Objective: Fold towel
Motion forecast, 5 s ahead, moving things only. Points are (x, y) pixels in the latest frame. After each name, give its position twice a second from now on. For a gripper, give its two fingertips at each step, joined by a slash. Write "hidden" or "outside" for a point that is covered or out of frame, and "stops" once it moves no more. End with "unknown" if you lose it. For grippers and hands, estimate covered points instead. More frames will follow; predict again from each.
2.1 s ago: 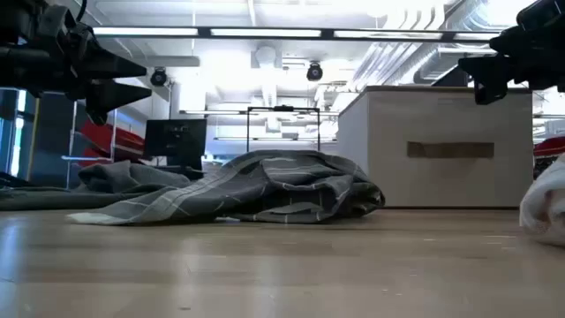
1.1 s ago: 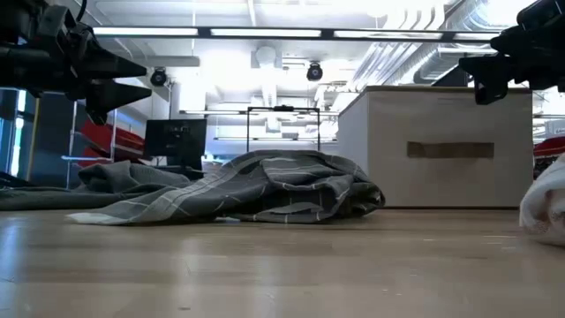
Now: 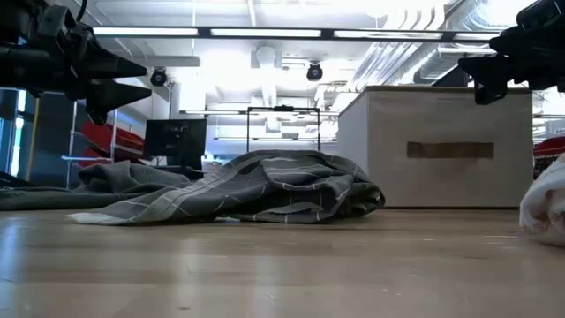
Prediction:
left gripper: (147, 71)/(152, 92) (147, 72)/(152, 92) outside outside outside outside (95, 35)/(126, 61) (74, 101)/(122, 115) (81, 182)/(118, 178) (66, 220)/(102, 211) (86, 195)/(96, 190)

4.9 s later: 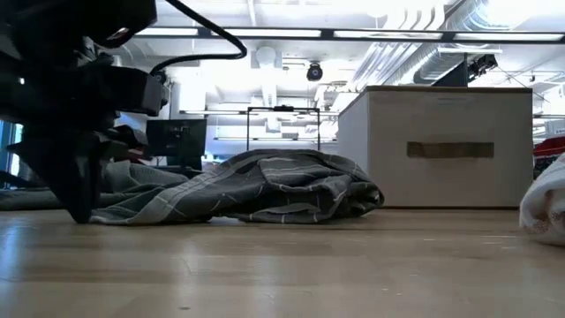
gray checked towel: (258, 189) (251, 170) (214, 102) (161, 107) (154, 108) (152, 108) (152, 109) (158, 107) (188, 118) (241, 142) (263, 152)
left gripper: (82, 223)/(92, 217) (103, 83)/(114, 81) outside outside outside outside outside outside outside outside (347, 62)/(354, 49)

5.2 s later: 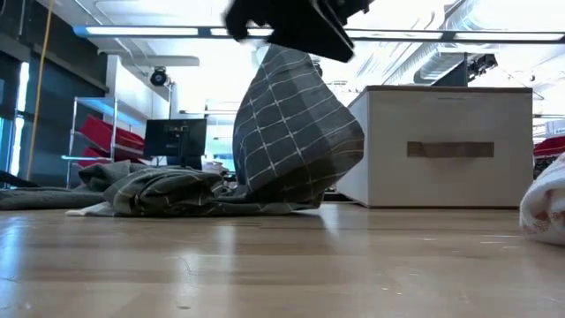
gray checked towel: (263, 153) (261, 159) (258, 165) (221, 149) (176, 127) (131, 106) (127, 108) (124, 110) (148, 108) stops
left gripper: (347, 62)/(354, 49) (343, 109)/(348, 90) (340, 156)/(342, 130) outside outside outside outside outside outside outside outside
right gripper: (282, 26)/(285, 32) (278, 45)/(282, 50) (274, 63)/(278, 69) outside outside outside outside outside outside outside outside

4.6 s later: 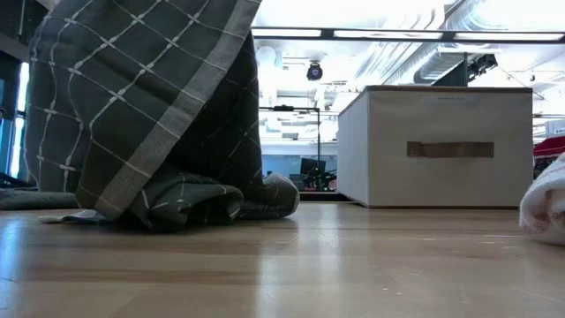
gray checked towel: (148, 108) (147, 108) (158, 107) (187, 106) (194, 111) (201, 117) (208, 122) (204, 117) (203, 118) (203, 118) (209, 112)

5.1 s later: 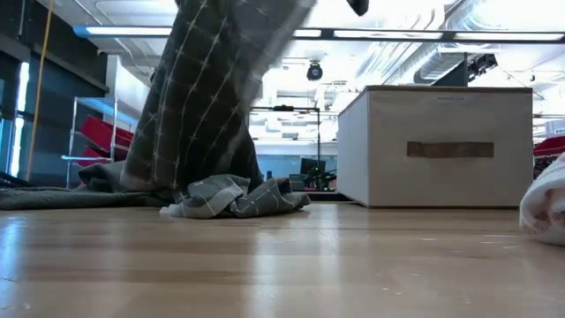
gray checked towel: (210, 110) (311, 161) (322, 161) (333, 161) (339, 161) (328, 157) (321, 153) (329, 157) (333, 159) (331, 159) (327, 159)
left gripper: outside (177, 86)/(183, 81) (190, 124)/(196, 120) (202, 162)/(209, 158) (208, 186)/(216, 183) (205, 150)/(212, 147) (184, 127)/(195, 124) (137, 176)/(154, 171) (108, 198)/(132, 199) (111, 199)/(136, 201) (109, 208)/(129, 205)
right gripper: outside (422, 46)/(429, 50) (418, 46)/(425, 50) (414, 46)/(421, 50) stops

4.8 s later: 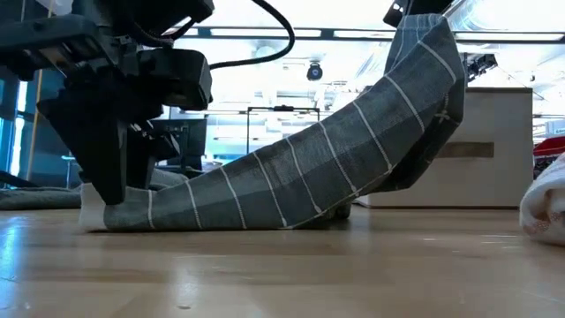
gray checked towel: (330, 159) (322, 160) (311, 156) (283, 125) (283, 99) (262, 102) (182, 101) (260, 99) (223, 98) (244, 100) (265, 110)
left gripper: (115, 205)/(138, 203) (101, 213)/(117, 209) (100, 198)/(110, 191) (129, 132)/(139, 126) outside outside outside outside outside outside outside
right gripper: (412, 45)/(419, 49) (410, 44)/(417, 47) (411, 40)/(418, 44) (417, 34)/(424, 37) outside outside outside outside outside outside outside

